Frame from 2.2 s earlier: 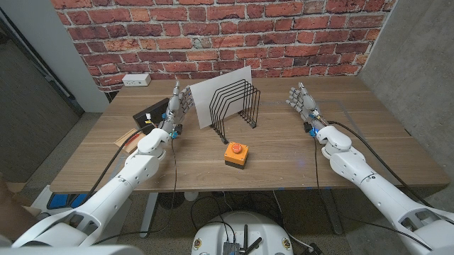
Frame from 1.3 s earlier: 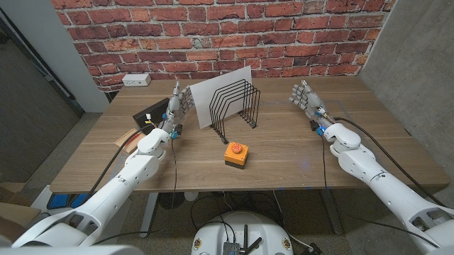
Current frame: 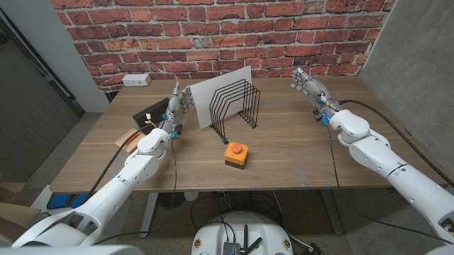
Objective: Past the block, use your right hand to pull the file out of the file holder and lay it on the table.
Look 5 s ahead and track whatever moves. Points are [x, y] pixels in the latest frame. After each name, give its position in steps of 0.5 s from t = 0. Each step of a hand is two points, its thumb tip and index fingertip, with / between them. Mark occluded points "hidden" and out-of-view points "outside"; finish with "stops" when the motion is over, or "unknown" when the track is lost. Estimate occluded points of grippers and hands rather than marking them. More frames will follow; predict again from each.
right hand: [299, 69]/[294, 72] [290, 66]/[288, 67] [282, 64]/[281, 62] [273, 62]/[275, 57] [269, 65]/[272, 58] [266, 69]/[269, 58] [264, 69]/[266, 54] [260, 69]/[261, 50] [257, 69]/[254, 48] [253, 70]/[247, 49] [250, 72]/[240, 54]

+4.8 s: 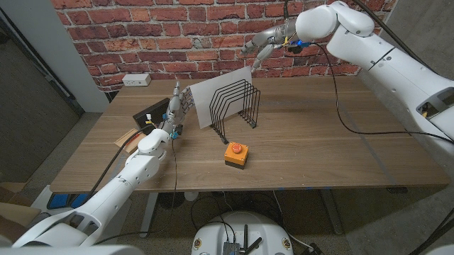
right hand: [252, 72]/[243, 52] [248, 73]/[237, 56] [246, 73]/[235, 59] [244, 74]/[232, 62] [241, 76]/[230, 66] [239, 78]/[227, 68] [237, 79]/[226, 71] [236, 81]/[224, 74] [236, 81]/[224, 76] stops

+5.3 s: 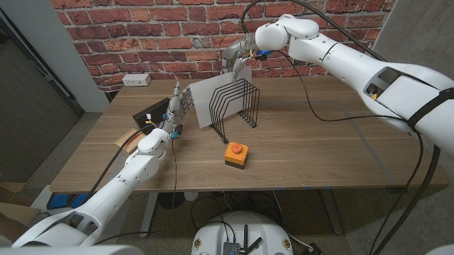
white paper sheet: [222, 96] [222, 96] [223, 96] [224, 95] [224, 94] [223, 92] [223, 91] [223, 88] [224, 85] [226, 82] [229, 78]
right hand: [234, 81]/[227, 78] [234, 81]/[228, 78] [234, 81]/[230, 78] [234, 81]/[230, 77] [234, 79]/[230, 75] [234, 78]/[230, 74] [234, 77]/[230, 73] [234, 75]/[230, 70] [235, 71]/[231, 66] [237, 66]/[233, 61] [239, 62]/[237, 56]

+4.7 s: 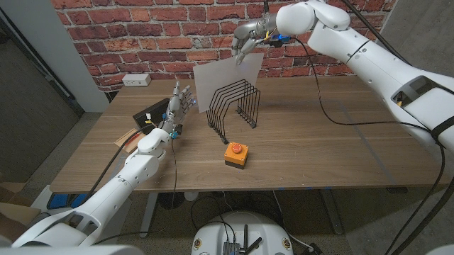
white paper sheet: [227, 80] [231, 77] [234, 74] [238, 72] [242, 71] [246, 69] [253, 68] [258, 67] [263, 65] [269, 65] [277, 65]
right hand: [238, 64]/[235, 59] [241, 60]/[238, 55] [245, 57]/[243, 52] [248, 56]/[247, 50] [253, 55]/[252, 48] [258, 54]/[257, 47] [265, 52]/[264, 46] [270, 51]/[270, 45] [275, 50]/[275, 44] [281, 50]/[282, 43] [289, 50]/[291, 43]

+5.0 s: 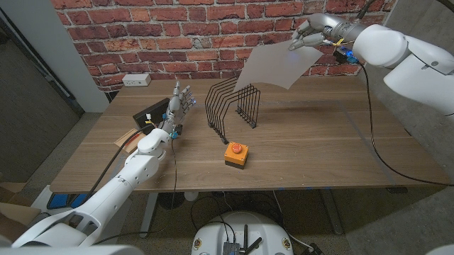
white paper sheet: [277, 65] [286, 67] [294, 68] [298, 69] [300, 71] [303, 73] [305, 75] [307, 80] [308, 84] [308, 87] [306, 91]
right hand: [289, 50]/[291, 43] [298, 51]/[300, 43] [306, 52]/[310, 44] [310, 54]/[314, 46] [312, 56]/[316, 48] [315, 58]/[318, 51] [315, 61]/[318, 54] [315, 66]/[318, 58] [315, 70]/[318, 62] [315, 74]/[318, 66] [314, 78]/[316, 70]

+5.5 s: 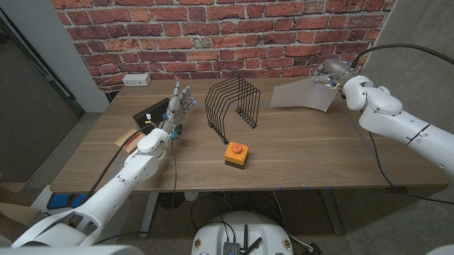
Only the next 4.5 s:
white paper sheet: [304, 94] [302, 97] [300, 97] [298, 100] [296, 104] [295, 108] [296, 111] stops
right hand: [313, 81]/[315, 74] [310, 87]/[311, 81] [309, 90]/[310, 84] [306, 94]/[308, 89] [305, 98]/[306, 94] [304, 103]/[305, 99] [304, 107]/[304, 103] [305, 110]/[306, 106] [306, 113]/[308, 109] [306, 117]/[308, 113]

